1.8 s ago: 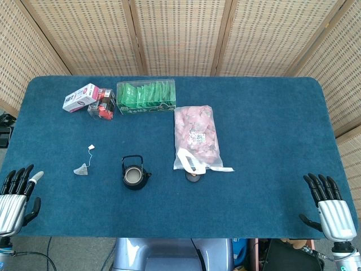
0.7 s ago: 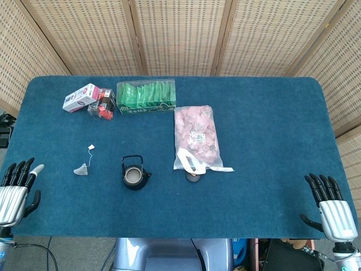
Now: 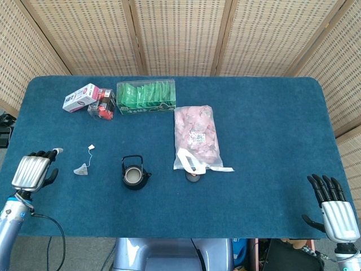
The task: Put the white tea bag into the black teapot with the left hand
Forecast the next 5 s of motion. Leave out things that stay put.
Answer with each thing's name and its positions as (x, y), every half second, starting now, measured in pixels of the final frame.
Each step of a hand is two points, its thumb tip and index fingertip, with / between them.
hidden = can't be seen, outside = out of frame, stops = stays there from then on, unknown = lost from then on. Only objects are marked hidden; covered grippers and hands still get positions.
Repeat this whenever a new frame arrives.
white tea bag: (82, 168) (82, 168) (82, 168) (82, 168) (82, 168) (82, 168) (82, 168) (82, 168) (82, 168) (82, 168) (100, 162)
left hand: (56, 169)/(61, 150) (68, 158)/(72, 145) (78, 150)/(81, 141) (83, 151)/(84, 142) (87, 153)/(88, 143) (92, 153)/(92, 144) (93, 152)/(92, 145) (92, 152)/(91, 148) (90, 153)/(90, 150) (91, 147)/(92, 145) (103, 152)/(104, 150)
right hand: (302, 216)/(308, 177) (304, 216)/(309, 177) (305, 215)/(311, 177) (306, 215)/(312, 177) (307, 215)/(313, 177) (309, 217)/(317, 178) stops

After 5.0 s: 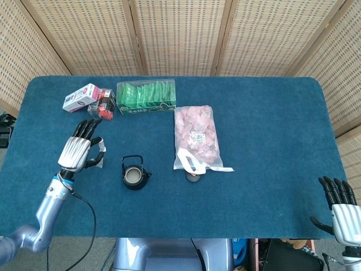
white tea bag: (100, 162) (103, 169) (118, 174) (126, 173) (131, 173) (132, 175) stops
left hand: (103, 152)/(104, 150) (109, 160)/(111, 158) (118, 163)/(120, 161) (121, 165)/(123, 163) (119, 170)/(121, 168) (108, 181)/(109, 179) (98, 190)/(106, 178) (93, 188)/(104, 171) (95, 189)/(111, 169) (107, 193)/(123, 175) (117, 195)/(132, 179)

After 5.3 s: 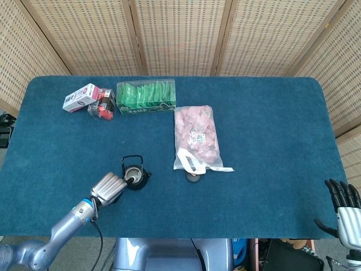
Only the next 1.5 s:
left hand: (121, 194)/(134, 178) (124, 193)/(135, 177) (110, 187)/(126, 169) (75, 185)/(86, 161)

